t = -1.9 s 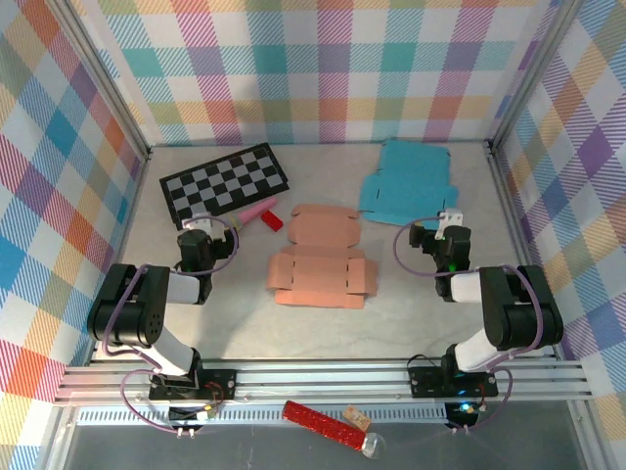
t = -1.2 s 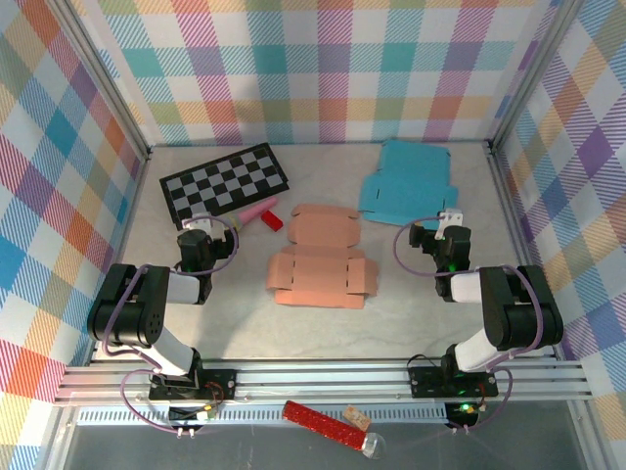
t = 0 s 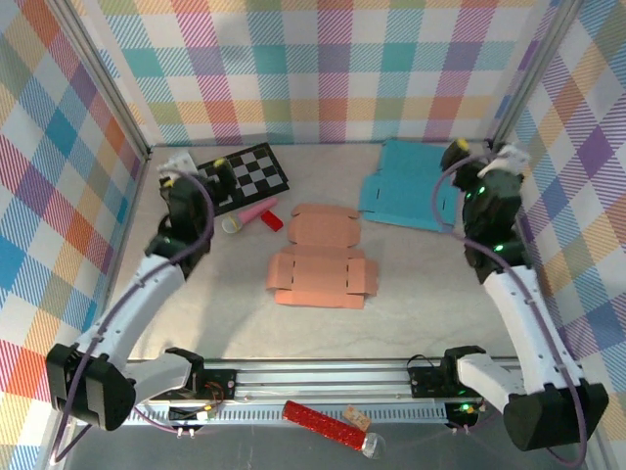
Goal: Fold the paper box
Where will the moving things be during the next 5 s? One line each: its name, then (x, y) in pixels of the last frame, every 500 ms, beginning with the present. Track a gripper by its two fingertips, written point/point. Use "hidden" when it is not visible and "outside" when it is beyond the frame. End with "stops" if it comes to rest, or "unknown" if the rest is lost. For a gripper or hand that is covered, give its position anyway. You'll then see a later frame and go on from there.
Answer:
salmon pink paper box: (322, 258) (322, 258) (322, 258) (323, 256) (325, 253) (326, 248) (325, 246) (322, 244) (314, 230) (316, 225) (324, 240)
robot's left gripper: (179, 179)/(217, 164) (242, 291)/(258, 273) (270, 299)/(277, 281) (277, 290)/(281, 277) (280, 280)/(280, 280) (287, 269)/(287, 269) (287, 269)/(287, 269) (287, 269)/(287, 269) (283, 258)/(290, 238) (248, 241)/(259, 222) (264, 220)/(276, 205)
robot's right gripper: (463, 144)/(501, 162) (387, 218)/(408, 239) (366, 259)/(378, 277) (361, 256)/(371, 273) (360, 258)/(369, 274) (336, 282)/(345, 299) (328, 276)/(335, 293) (329, 273)/(331, 281) (320, 249)/(321, 250) (328, 207)/(328, 208) (333, 218)/(333, 219)

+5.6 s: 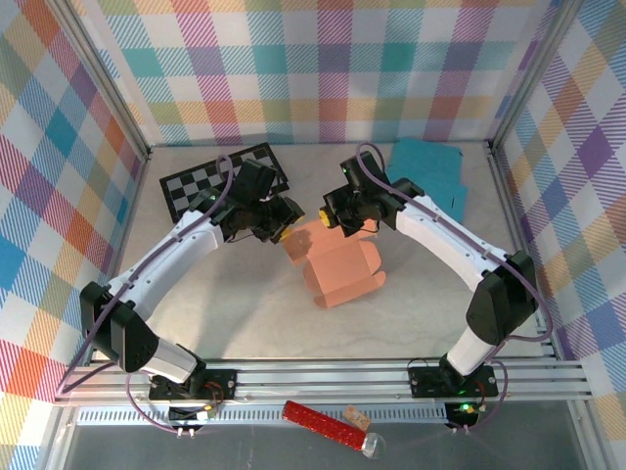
salmon pink paper box: (335, 258) (327, 258) (318, 258) (315, 259) (314, 260) (313, 260) (314, 259) (315, 258) (313, 255) (321, 251) (329, 249)
robot's left gripper: (289, 229)/(299, 218) (295, 233)/(303, 224) (247, 231)/(263, 216) (220, 254)/(235, 243) (220, 261)/(237, 250) (234, 263)/(244, 258) (245, 261)/(257, 260) (255, 260)/(267, 261) (264, 260)/(273, 261) (260, 254)/(270, 257) (270, 253)/(279, 258)
robot's right gripper: (323, 217)/(323, 218) (323, 220)/(323, 221) (310, 217)/(310, 218) (304, 219)/(304, 220) (302, 225)/(302, 226) (301, 224)/(301, 225) (301, 224)/(301, 224) (301, 223)/(301, 223) (299, 219)/(300, 219) (308, 217)/(308, 217) (313, 218)/(313, 219)

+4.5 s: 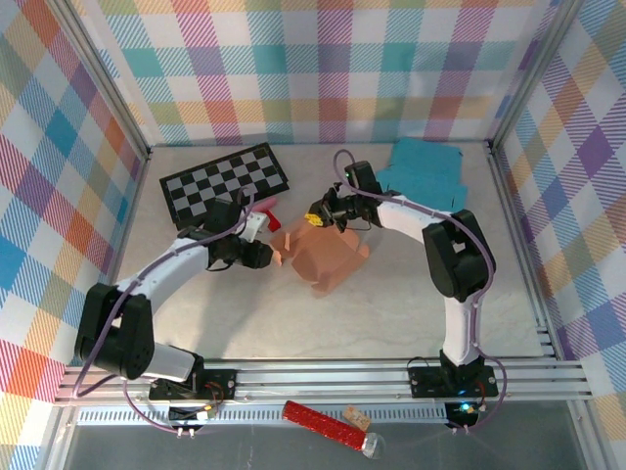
salmon pink paper box: (321, 251) (329, 249) (332, 250) (336, 254) (338, 256) (335, 250) (339, 252) (339, 252) (339, 252) (338, 251) (333, 246)
robot's left gripper: (260, 254)/(270, 257) (270, 254)/(279, 258) (280, 254)/(288, 260) (286, 254)/(293, 260) (287, 251)/(295, 257) (291, 249)/(299, 255) (294, 251)/(303, 257) (296, 246)/(306, 250) (295, 246)/(305, 248) (297, 246)/(302, 246) (299, 242)/(300, 242)

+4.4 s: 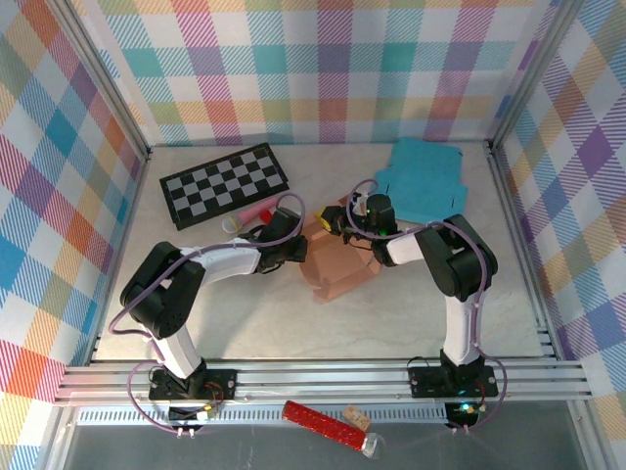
salmon pink paper box: (338, 252) (334, 247) (329, 242) (326, 241) (326, 242) (329, 241) (330, 238) (332, 238) (334, 238) (326, 213) (323, 196)
robot's left gripper: (297, 246)/(303, 247) (298, 244)/(300, 244) (297, 227)/(298, 227) (284, 227)/(285, 227) (283, 237)/(284, 237) (284, 232)/(285, 232) (288, 229)/(289, 229) (290, 230)/(290, 230) (291, 230)/(292, 230) (284, 213)/(285, 213) (295, 205)/(296, 205)
robot's right gripper: (316, 216)/(316, 216) (317, 213)/(317, 215) (326, 176)/(336, 198) (343, 158)/(354, 175) (334, 178)/(347, 192) (343, 197)/(358, 209) (346, 214)/(360, 225) (347, 211)/(357, 218) (335, 210)/(343, 216) (358, 159)/(371, 168) (372, 156)/(377, 162)

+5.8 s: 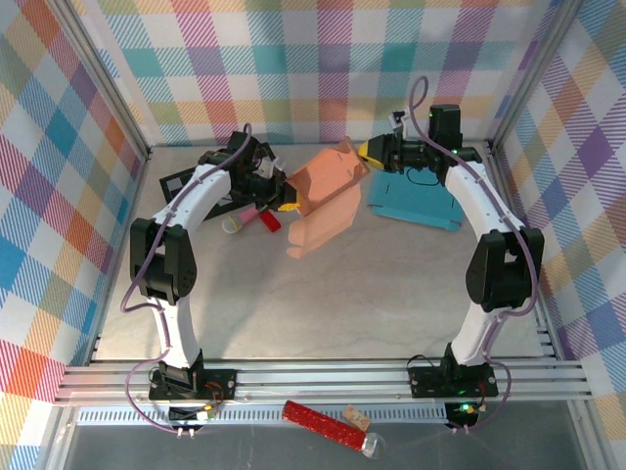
salmon pink paper box: (326, 195) (324, 198) (323, 200) (326, 200) (327, 200) (329, 202) (330, 207) (332, 217) (334, 224) (329, 242) (324, 263)
robot's left gripper: (298, 205)/(299, 205) (298, 205)/(299, 205) (298, 206)/(299, 206) (297, 208)/(298, 208) (297, 210)/(297, 210) (299, 211)/(300, 211) (303, 213)/(303, 212) (300, 218)/(301, 218) (298, 219)/(299, 219) (299, 221)/(299, 221) (295, 255)/(296, 255)
robot's right gripper: (358, 153)/(360, 157) (347, 164)/(351, 168) (338, 166)/(345, 167) (337, 174)/(347, 173) (342, 175)/(346, 174) (343, 175)/(348, 172) (350, 175)/(352, 174) (348, 185)/(350, 184) (351, 195)/(352, 194) (351, 199)/(353, 198) (350, 240)/(352, 240)

